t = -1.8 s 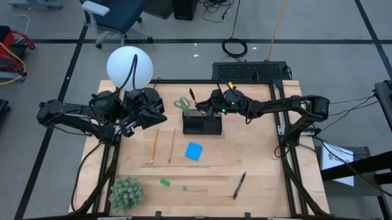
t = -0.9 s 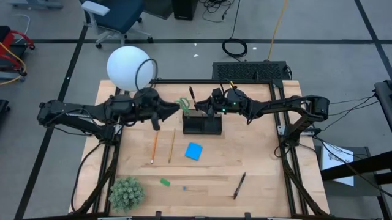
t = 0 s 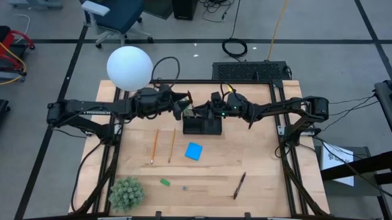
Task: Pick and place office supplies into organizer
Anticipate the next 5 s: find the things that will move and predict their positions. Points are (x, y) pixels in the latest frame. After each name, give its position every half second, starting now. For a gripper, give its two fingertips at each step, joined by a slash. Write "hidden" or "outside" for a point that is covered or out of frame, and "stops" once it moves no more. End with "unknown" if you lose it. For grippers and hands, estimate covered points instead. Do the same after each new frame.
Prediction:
black pen: (192, 103) (192, 103) (192, 103) (192, 103) (192, 103) (192, 103) (189, 105) (187, 104) (193, 105) (197, 108) (198, 111)
robot's left gripper: (188, 94)/(192, 100) (191, 91)/(195, 96) (195, 92)/(197, 95) (196, 92)/(196, 93) (196, 93)/(196, 93) (197, 94)/(197, 94) (194, 95)/(194, 96) (192, 93)/(192, 94) (199, 93)/(199, 93) (206, 98)/(206, 98) (206, 101)/(206, 102)
robot's right gripper: (192, 109)/(193, 108) (192, 108)/(192, 107) (192, 108)/(192, 107) (192, 108)/(192, 107) (192, 109)/(193, 107) (192, 109)/(193, 105) (196, 109)/(195, 106) (206, 101)/(204, 97) (209, 99)/(206, 96) (214, 101)/(210, 98) (213, 102)/(209, 99)

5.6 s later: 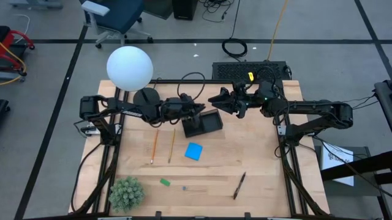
robot's left gripper: (205, 107)/(205, 107) (205, 108)/(206, 111) (208, 107)/(210, 109) (202, 103)/(203, 106) (188, 107)/(188, 110) (187, 118)/(186, 121) stops
robot's right gripper: (212, 103)/(209, 99) (211, 103)/(208, 99) (211, 103)/(208, 99) (218, 101)/(213, 96) (222, 114)/(215, 109) (222, 126)/(216, 119) (227, 146)/(222, 139) (236, 162)/(231, 154) (237, 162)/(232, 154) (244, 170)/(239, 162) (249, 174)/(243, 168)

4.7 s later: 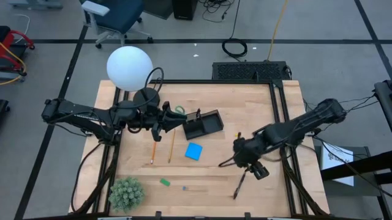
black pen: (239, 186) (239, 186) (239, 186) (239, 186) (239, 186) (239, 186) (239, 186) (236, 184) (234, 183) (232, 181) (227, 172)
robot's right gripper: (246, 172)/(241, 164) (241, 177)/(235, 171) (240, 183)/(234, 177) (248, 181)/(242, 176) (247, 181)/(240, 176) (244, 180)/(237, 175) (246, 180)/(240, 175) (243, 178)/(241, 176) (241, 176)/(241, 176) (238, 177)/(237, 177) (233, 169)/(233, 169)

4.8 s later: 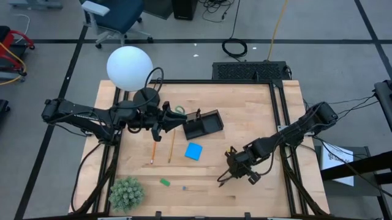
black pen: (230, 177) (220, 165) (209, 154) (201, 143) (198, 132) (195, 121) (195, 112) (195, 107) stops
robot's left gripper: (186, 117)/(186, 120) (186, 117)/(186, 120) (184, 135)/(182, 139) (184, 136)/(182, 139) (186, 125)/(185, 128) (187, 121)/(187, 124) (188, 115)/(188, 120) (187, 106)/(189, 117) (188, 99)/(189, 109) (194, 98)/(195, 107) (194, 93)/(195, 100)
robot's right gripper: (236, 173)/(235, 173) (226, 164)/(226, 163) (212, 154)/(212, 153) (206, 146)/(205, 146) (202, 135)/(202, 135) (200, 129)/(200, 128) (200, 120)/(200, 120) (198, 112)/(198, 111) (198, 115)/(198, 114) stops

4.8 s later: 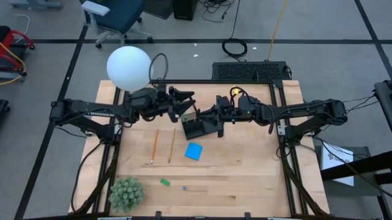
robot's left gripper: (194, 93)/(195, 101) (195, 93)/(195, 99) (194, 95)/(194, 96) (194, 95)/(194, 95) (193, 95)/(193, 95) (195, 99)/(195, 99) (194, 99)/(195, 99) (197, 97)/(197, 98) (201, 98)/(202, 99) (196, 100)/(196, 101) (197, 102)/(198, 103)
robot's right gripper: (198, 115)/(198, 114) (198, 115)/(198, 114) (198, 114)/(198, 114) (198, 115)/(198, 113) (198, 115)/(198, 111) (199, 113)/(200, 105) (206, 108)/(207, 101) (206, 107)/(207, 101) (206, 110)/(206, 103) stops

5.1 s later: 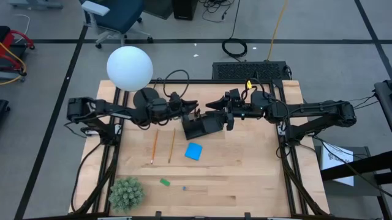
robot's left gripper: (198, 103)/(198, 104) (201, 107)/(202, 108) (201, 107)/(202, 109) (200, 107)/(202, 110) (203, 109)/(205, 112) (204, 109)/(204, 112) (194, 103)/(195, 107) (181, 103)/(182, 107) (170, 106)/(172, 110) (167, 111)/(169, 115) (169, 121)/(172, 124)
robot's right gripper: (206, 111)/(206, 105) (206, 111)/(206, 105) (206, 111)/(206, 105) (206, 111)/(206, 105) (206, 111)/(206, 105) (206, 112)/(206, 105) (206, 116)/(205, 109) (206, 116)/(205, 109) (206, 116)/(205, 109) (206, 117)/(205, 109) (206, 103)/(210, 96)

